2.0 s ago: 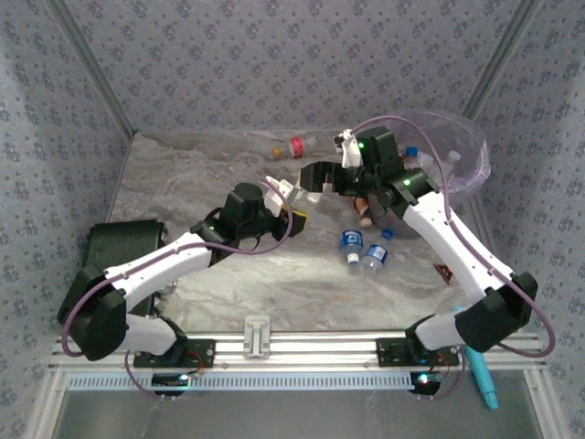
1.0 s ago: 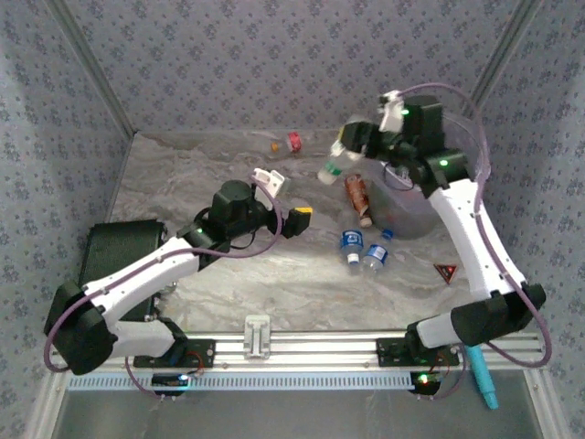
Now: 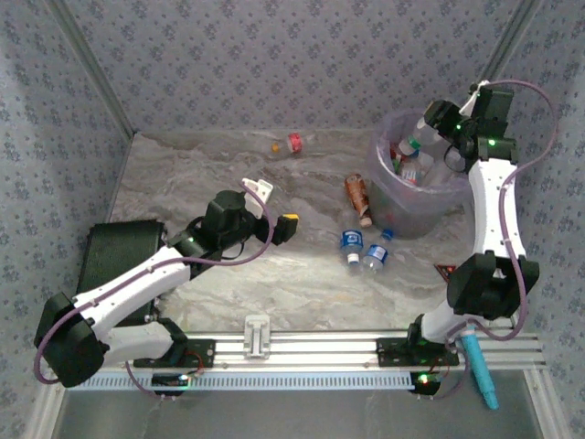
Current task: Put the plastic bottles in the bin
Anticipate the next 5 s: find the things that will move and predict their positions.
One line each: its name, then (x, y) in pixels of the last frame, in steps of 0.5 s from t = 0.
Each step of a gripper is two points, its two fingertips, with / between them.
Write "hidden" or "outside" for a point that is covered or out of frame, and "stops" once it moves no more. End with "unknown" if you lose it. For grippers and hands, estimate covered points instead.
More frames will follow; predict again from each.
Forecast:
clear bottle with green label: (428, 130) (429, 136) (429, 142) (430, 144) (430, 144) (433, 146) (435, 147) (435, 147) (435, 147) (435, 147) hidden
robot's left gripper: (266, 200)/(295, 217) (263, 202)/(291, 218) (261, 205)/(289, 220) (261, 204)/(289, 218) (259, 201)/(288, 213) (249, 173)/(274, 161) (260, 155)/(273, 134) (267, 152)/(275, 131) (273, 157)/(278, 136) (276, 154)/(278, 139) (277, 151)/(278, 143)
robot's right gripper: (433, 111)/(448, 122) (426, 115)/(440, 126) (429, 118)/(459, 135) (450, 113)/(469, 122) (439, 132)/(456, 140) (438, 125)/(464, 136) (421, 141)/(446, 151) (421, 142)/(446, 152) (420, 144)/(445, 154) (423, 143)/(449, 154) (427, 143)/(453, 154)

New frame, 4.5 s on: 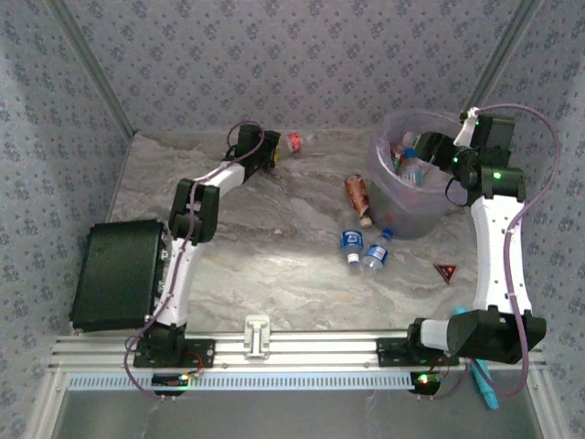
clear bottle with red label and orange cap: (301, 142) (302, 145) (302, 148) (301, 160) (295, 194) (295, 202) (297, 200) (331, 163) (412, 130) (425, 129) (419, 136)
robot's left gripper: (276, 154)/(278, 139) (277, 151)/(278, 143) (276, 153)/(278, 146) (274, 152)/(277, 147) (269, 190)/(273, 186) (273, 190)/(277, 186) (274, 187)/(279, 183) (250, 179)/(264, 169) (251, 196)/(267, 186) (272, 212)/(290, 204) (279, 212)/(297, 204)
robot's right gripper: (423, 143)/(449, 154) (427, 143)/(453, 154) (406, 144)/(430, 148) (336, 177)/(357, 161) (299, 207)/(313, 186) (290, 211)/(301, 199) (290, 209)/(298, 200) (315, 172)/(327, 166) (419, 119)/(434, 127) (410, 131)/(422, 141) (418, 128)/(437, 142)

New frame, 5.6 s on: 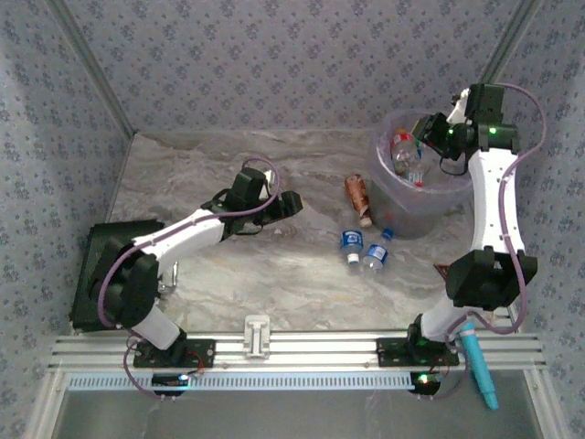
blue-label bottle with white cap: (351, 237) (351, 237) (351, 237) (351, 237) (351, 234) (352, 231) (324, 213) (297, 195) (295, 189) (333, 174) (382, 156)
robot's left gripper: (282, 212)/(300, 205) (296, 222)/(315, 215) (326, 240)/(351, 234) (332, 246)/(358, 241) (332, 242)/(351, 240) (336, 239)/(361, 236) (334, 243)/(351, 241) (292, 209)/(308, 206) (292, 197)/(304, 200) (298, 195)/(309, 198) (294, 193)/(310, 199)
robot's right gripper: (417, 132)/(428, 140) (403, 143)/(410, 147) (414, 133)/(441, 147) (407, 145)/(437, 158) (404, 151)/(433, 162) (400, 155)/(428, 166) (398, 156)/(426, 166) (354, 159)/(377, 162) (292, 176)/(312, 176) (292, 174)/(303, 174) (325, 144)/(338, 146)

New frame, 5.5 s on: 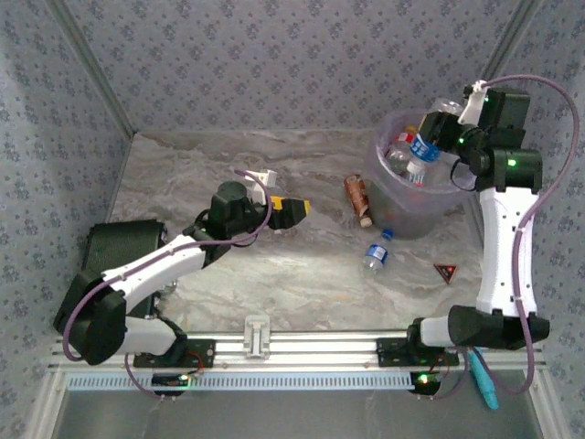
blue-label bottle with white cap: (431, 139) (428, 158) (422, 168) (426, 172) (432, 175) (437, 176) stops
blue-label bottle with blue cap: (377, 253) (377, 253) (377, 253) (377, 253) (377, 253) (377, 253) (377, 253) (377, 253) (377, 253) (377, 253) (358, 239)
robot's left gripper: (289, 202)/(308, 204) (286, 205)/(306, 207) (286, 207)/(305, 209) (287, 209)/(307, 211) (288, 211)/(308, 212) (287, 208)/(307, 210) (285, 210)/(305, 211) (312, 216)/(337, 219) (354, 250)/(381, 260) (359, 259)/(381, 268) (348, 260)/(364, 267)
robot's right gripper: (428, 123)/(446, 129) (424, 145)/(441, 151) (414, 159)/(429, 166) (412, 144)/(440, 154) (435, 127)/(456, 135) (447, 144)/(460, 150) (450, 153)/(463, 160) (437, 141)/(459, 149) (427, 147)/(457, 159) (424, 150)/(454, 161) (410, 149)/(438, 159)

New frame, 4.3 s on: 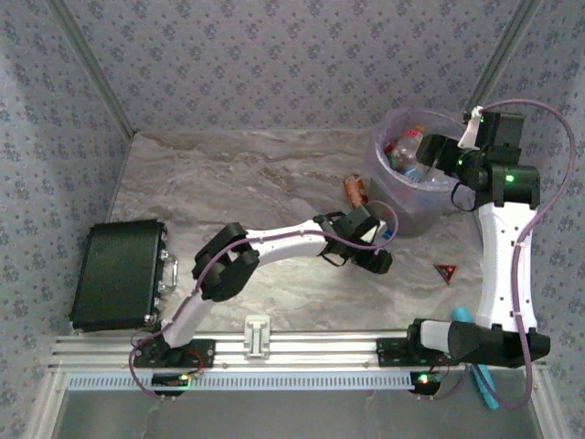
blue-label bottle with blue cap: (377, 253) (377, 252) (331, 219) (307, 190) (311, 182) (362, 146) (443, 139) (434, 158) (420, 165) stops
robot's left gripper: (361, 256)/(384, 266) (359, 260)/(376, 267) (317, 233)/(335, 238) (299, 203)/(315, 210) (302, 194)/(318, 202) (297, 193)/(322, 205) (292, 205)/(318, 215) stops
robot's right gripper: (426, 148)/(456, 160) (417, 149)/(446, 159) (386, 151)/(411, 157) (317, 165)/(341, 168) (301, 177)/(315, 179) (342, 144)/(356, 147) (450, 128)/(467, 136) (424, 151)/(440, 159) (405, 156)/(432, 166) (430, 138)/(452, 146) (419, 151)/(434, 156)

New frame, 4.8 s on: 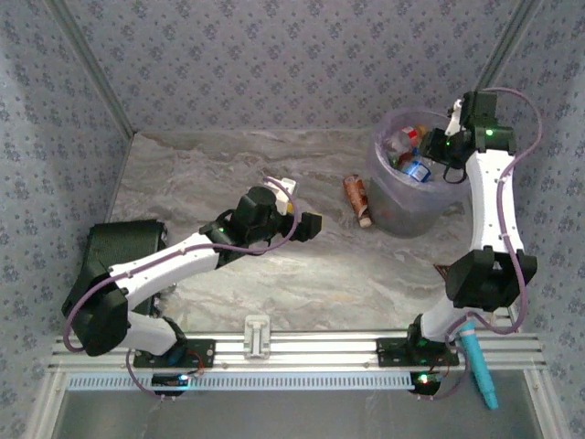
brown coffee bottle: (358, 199) (352, 201) (345, 204) (338, 208) (334, 212) (334, 216) (334, 216) (347, 170) (386, 129) (413, 134) (412, 149)
robot's left gripper: (294, 208)/(320, 217) (293, 208)/(319, 218) (281, 206)/(310, 211) (243, 215)/(272, 210) (235, 218)/(264, 211) stops
robot's right gripper: (425, 150)/(441, 156) (418, 148)/(434, 153) (398, 136)/(423, 136) (313, 176)/(341, 159) (312, 203)/(337, 186) (317, 216)/(339, 201) (320, 215)/(335, 206) (313, 173)/(330, 165) (378, 115)/(398, 114) (410, 119)/(428, 125) (408, 133)/(426, 141)

